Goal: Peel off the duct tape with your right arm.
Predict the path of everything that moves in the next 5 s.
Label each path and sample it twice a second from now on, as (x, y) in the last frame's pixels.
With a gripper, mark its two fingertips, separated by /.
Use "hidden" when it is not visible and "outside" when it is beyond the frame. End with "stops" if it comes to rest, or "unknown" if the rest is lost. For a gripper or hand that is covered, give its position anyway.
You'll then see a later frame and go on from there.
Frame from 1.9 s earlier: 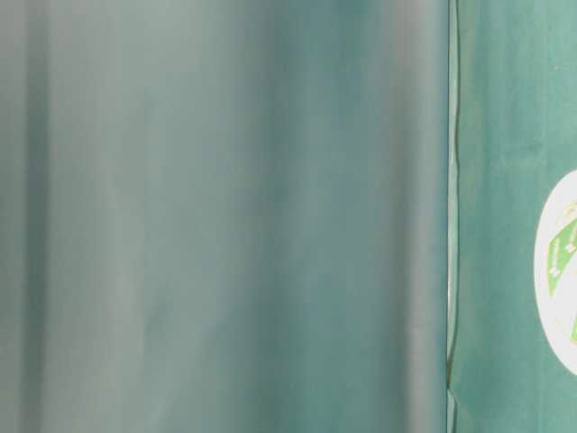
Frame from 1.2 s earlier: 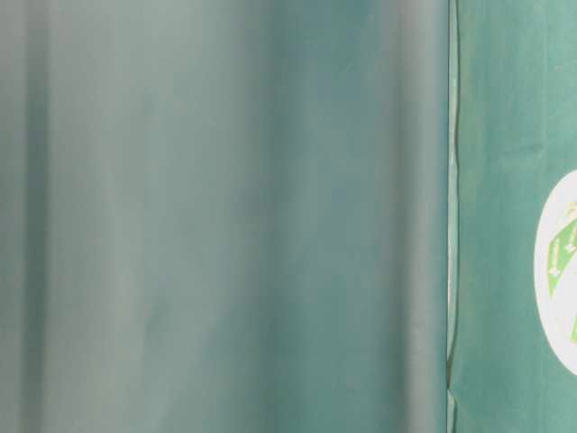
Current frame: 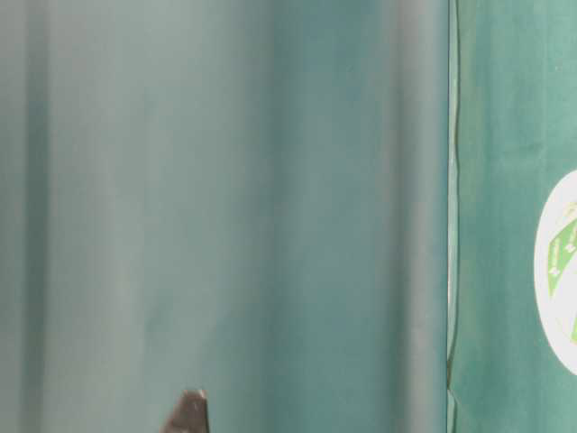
white duct tape roll: (570, 272) (570, 272) (570, 272) (570, 272) (570, 272) (570, 272) (570, 272) (570, 272) (571, 275) (538, 267) (464, 251)
left gripper: (202, 393)/(189, 392) (260, 349)/(247, 335) (318, 305)/(304, 279) (426, 307)/(393, 274) (549, 323)/(489, 283) (575, 328)/(563, 285) (575, 319)/(575, 270) (575, 309)/(575, 266) (575, 303)/(575, 284) (574, 288)/(558, 276) (516, 264)/(490, 254)

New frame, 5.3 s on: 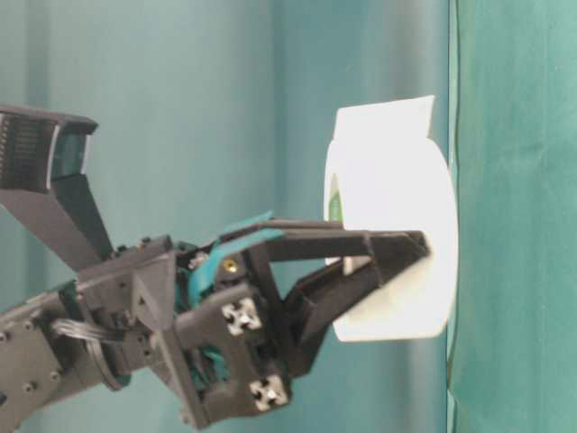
white duct tape roll: (390, 236) (386, 236) (381, 236) (377, 237) (378, 239) (379, 241) (379, 242) (379, 244) (382, 245) (386, 250) (376, 225)
left gripper: (428, 244)/(408, 237) (422, 243)/(403, 237) (417, 243)/(398, 237) (412, 242)/(394, 237) (413, 245)/(395, 239) (414, 247)/(396, 241) (416, 249)/(398, 242) (419, 249)/(400, 241) (426, 253)/(405, 243) (430, 270)/(406, 255) (428, 281)/(397, 255)
right gripper: outside outside outside (369, 106)/(342, 120) (368, 119)/(349, 126) (366, 132)/(356, 133) (365, 140)/(359, 136) (364, 140)/(358, 136) (366, 138)/(361, 134) (367, 134)/(362, 131) (362, 133)/(356, 131)

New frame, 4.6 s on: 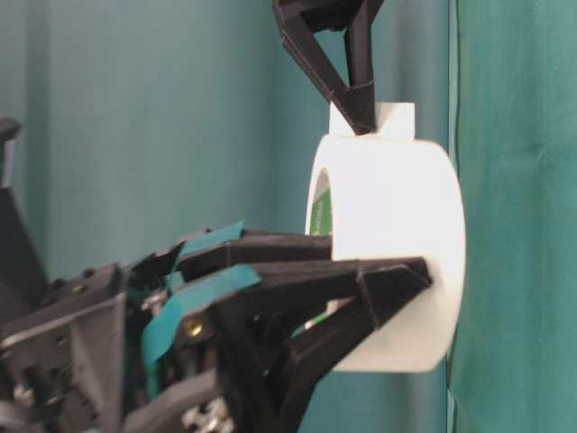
white duct tape roll: (386, 251) (374, 220) (288, 170) (161, 123) (70, 96) (24, 90) (1, 100) (4, 101) (5, 125) (37, 157) (103, 193)
left gripper: (430, 273)/(406, 257) (428, 283)/(395, 255) (361, 248)/(321, 219) (182, 166)/(159, 132) (42, 105)/(35, 72) outside outside outside outside outside (106, 280)/(88, 250)
right gripper: (367, 133)/(362, 131) (360, 133)/(355, 131) (356, 135)/(351, 132) (382, 133)/(376, 130) (402, 131)/(396, 128) (411, 131)/(405, 129) (421, 131)/(415, 128) (446, 128)/(439, 126) (453, 130)/(447, 128) (445, 141)/(439, 138) (439, 150)/(434, 147)

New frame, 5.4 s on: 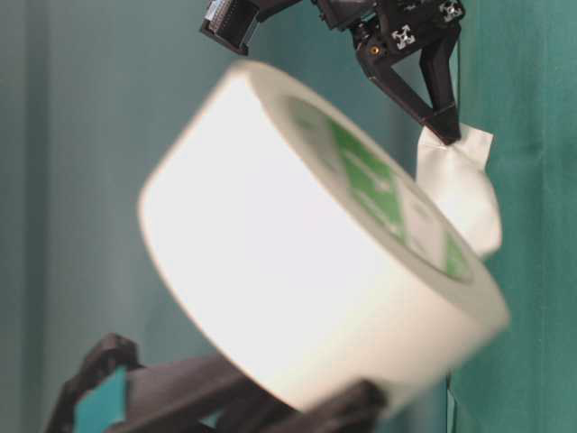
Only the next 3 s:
white duct tape roll: (317, 242) (366, 258) (395, 273) (425, 287) (353, 285) (328, 288) (345, 300)
left gripper: (380, 393)/(352, 352) (428, 415)/(398, 379) (443, 415)/(414, 376) (458, 415)/(429, 372) (374, 368)/(353, 342) (344, 348)/(328, 331) (362, 362)/(346, 343)
right gripper: (454, 143)/(449, 139) (476, 133)/(470, 130) (482, 120)/(464, 119) (488, 107)/(457, 109) (507, 81)/(471, 87) (523, 66)/(486, 75) (527, 63)/(488, 73)

